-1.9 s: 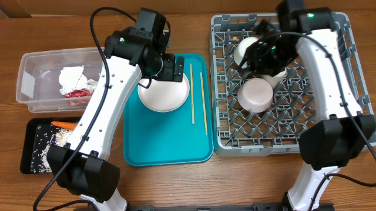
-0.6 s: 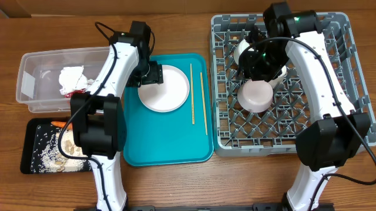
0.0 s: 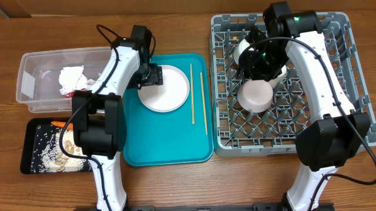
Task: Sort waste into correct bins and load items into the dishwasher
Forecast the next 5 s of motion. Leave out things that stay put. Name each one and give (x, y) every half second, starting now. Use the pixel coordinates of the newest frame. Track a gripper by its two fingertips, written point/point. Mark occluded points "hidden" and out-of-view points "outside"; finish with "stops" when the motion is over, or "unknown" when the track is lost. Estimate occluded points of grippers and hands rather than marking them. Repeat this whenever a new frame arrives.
pale pink plate: (164, 88) (163, 88) (162, 87) (162, 86) (161, 72) (179, 74) (185, 77) (187, 78) (188, 79) (191, 76) (208, 55)
robot's left gripper: (137, 86)/(158, 83) (141, 92)/(154, 90) (145, 92)/(145, 92) (137, 87)/(137, 87) (132, 74)/(132, 74) (150, 76)/(150, 76) (156, 77)/(156, 77) (158, 78)/(159, 78) (160, 79)/(160, 79) (155, 80)/(169, 79) (153, 80)/(171, 78)
robot's right gripper: (237, 78)/(252, 79) (237, 78)/(252, 79) (237, 78)/(252, 78) (232, 76)/(255, 77) (228, 75)/(253, 76) (221, 72)/(242, 75) (207, 80)/(223, 78) (205, 82)/(219, 79) (213, 80)/(217, 79) (215, 76)/(215, 76) (237, 54)/(237, 54)

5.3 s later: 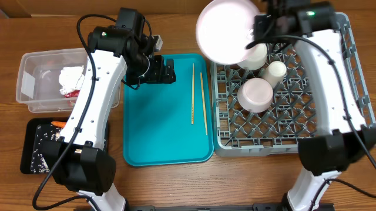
pale pink plate: (229, 31) (274, 29) (312, 27) (314, 32) (315, 38) (315, 43) (312, 45) (315, 48) (308, 52) (300, 55) (303, 56)
robot's right gripper: (263, 33)/(263, 33) (337, 23)/(337, 23) (349, 29)/(350, 29) (341, 40)/(341, 40) (336, 44)/(336, 44) (345, 39)/(345, 39) (341, 40)/(341, 40) (344, 46)/(344, 46) (329, 47)/(338, 46) (309, 48)/(337, 46) (302, 41)/(333, 40)

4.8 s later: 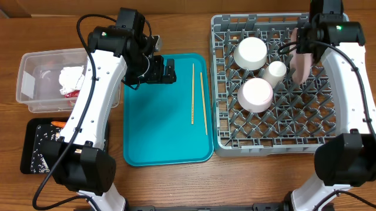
pale pink plate: (301, 56) (307, 56) (310, 56) stops
robot's left gripper: (147, 81)/(175, 79) (147, 81)/(175, 79) (147, 81)/(175, 79) (98, 73)/(127, 65) (62, 83)/(88, 67) stops
robot's right gripper: (307, 43)/(337, 42) (279, 41)/(306, 40) (221, 63)/(237, 60) (177, 80)/(195, 74) (168, 91)/(187, 87) (174, 93)/(191, 90) (172, 95)/(192, 92) (178, 92)/(195, 90) (181, 91)/(197, 89) stops

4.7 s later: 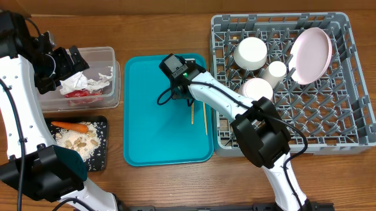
wooden chopstick: (193, 94) (192, 94) (191, 94) (191, 94) (194, 94) (206, 88) (233, 83) (227, 82) (224, 83) (219, 87) (219, 87)
robot's right gripper: (181, 91)/(197, 90) (182, 91)/(200, 90) (187, 91)/(196, 90) (191, 91)/(193, 91) (192, 90)/(192, 90) (206, 85)/(206, 85) (233, 80)/(233, 80) (227, 80)/(227, 80) (224, 78)/(226, 78) (223, 75)/(225, 75) (203, 73)/(206, 73)

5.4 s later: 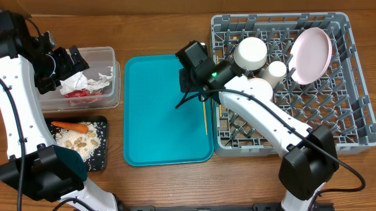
wooden chopstick: (204, 104) (204, 104) (204, 104) (204, 104) (204, 104) (201, 104) (196, 105) (189, 107) (190, 107) (190, 107) (187, 107)
robot's right gripper: (188, 79)/(197, 78) (188, 87)/(205, 85) (187, 91)/(205, 89) (186, 91)/(206, 89) (185, 90)/(205, 90) (182, 93)/(203, 92) (179, 97)/(196, 96) (175, 105)/(194, 104) (177, 106)/(193, 105) (181, 109)/(195, 106) (181, 110)/(189, 108)

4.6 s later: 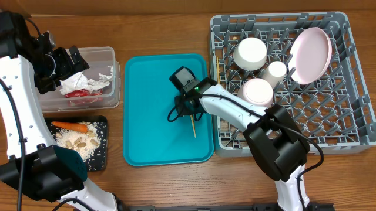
wooden chopstick: (190, 107) (186, 107) (184, 107) (184, 107) (184, 107) (184, 107) (184, 107) (183, 105) (183, 104) (187, 87) (219, 79)
robot's right gripper: (180, 110)/(193, 106) (181, 110)/(188, 108) (183, 109)/(186, 108) (182, 109)/(188, 107) (181, 101)/(187, 99) (182, 100)/(188, 99) (183, 99)/(186, 99) (185, 99)/(185, 99) (184, 97)/(184, 97) (185, 76)/(185, 76) (222, 67)/(222, 67)

